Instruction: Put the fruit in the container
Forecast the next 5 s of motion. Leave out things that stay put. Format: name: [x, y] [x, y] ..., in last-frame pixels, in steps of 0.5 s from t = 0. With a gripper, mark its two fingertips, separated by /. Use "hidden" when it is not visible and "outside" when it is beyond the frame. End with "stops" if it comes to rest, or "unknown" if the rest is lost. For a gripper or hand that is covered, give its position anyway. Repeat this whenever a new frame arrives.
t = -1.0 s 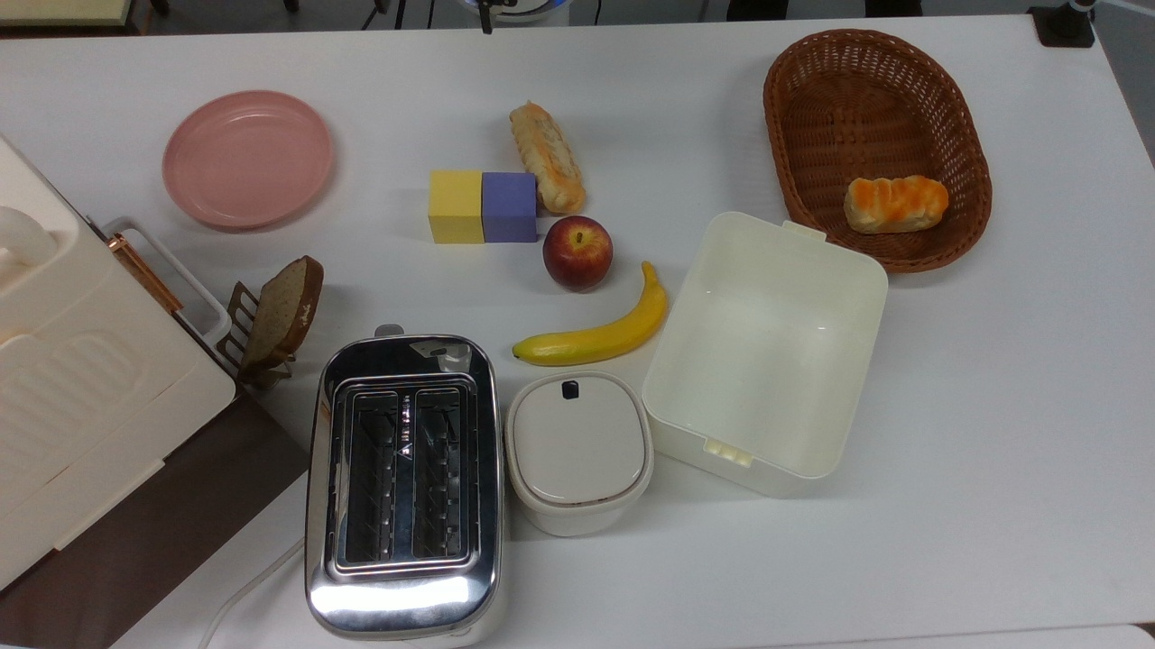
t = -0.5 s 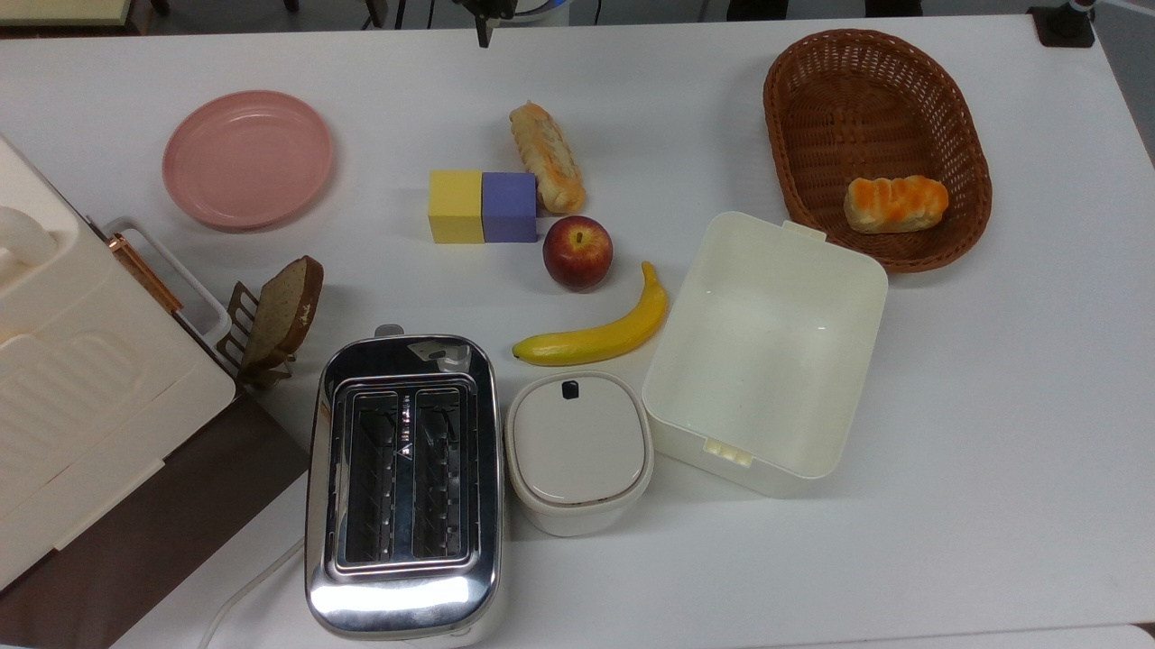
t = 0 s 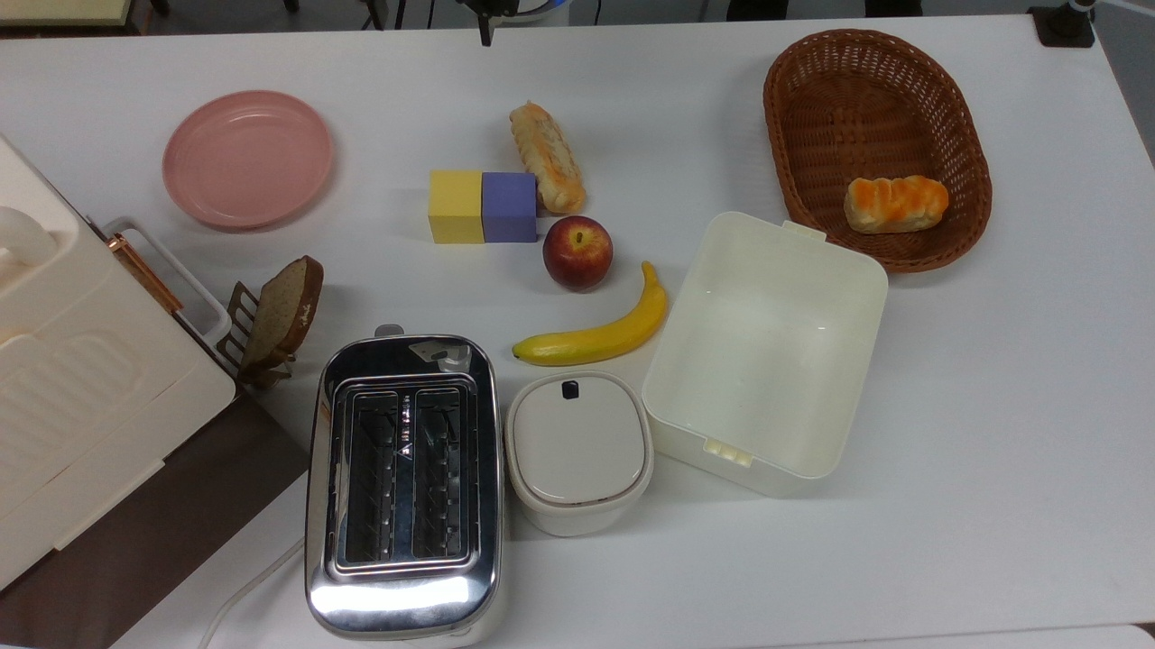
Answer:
red apple: [577, 252] [577, 252] [577, 252] [577, 252] [577, 252] [577, 252] [577, 252] [577, 252] [576, 250] [570, 240] [592, 219]
gripper: [388, 23]/[485, 38] [379, 28]/[477, 38] [349, 82]/[445, 100] [362, 100]/[457, 117] [381, 118]/[475, 130] [444, 170]/[532, 169] [494, 201]/[578, 194] [529, 225]/[606, 214] [551, 257]/[620, 246] [541, 243]/[608, 235] [548, 215]/[625, 217]

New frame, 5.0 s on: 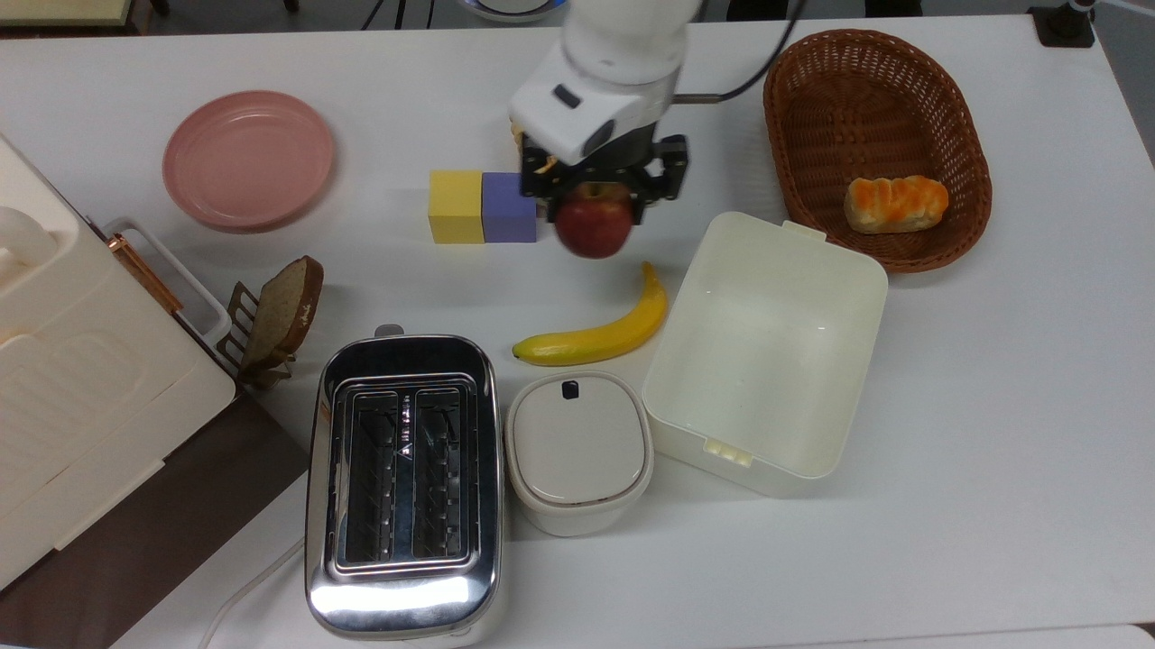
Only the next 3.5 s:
red apple: [594, 218] [717, 219] [766, 270] [788, 266] [780, 323] [781, 390] [765, 400] [765, 400]
translucent white plastic container: [763, 352] [763, 352] [764, 351] [771, 336] [775, 324] stops
gripper: [553, 214]/[631, 216] [677, 212]/[759, 224] [732, 263]/[805, 279] [745, 261]/[816, 278] [762, 255]/[840, 279] [748, 262]/[828, 291] [615, 183]/[706, 217] [459, 88]/[555, 109]

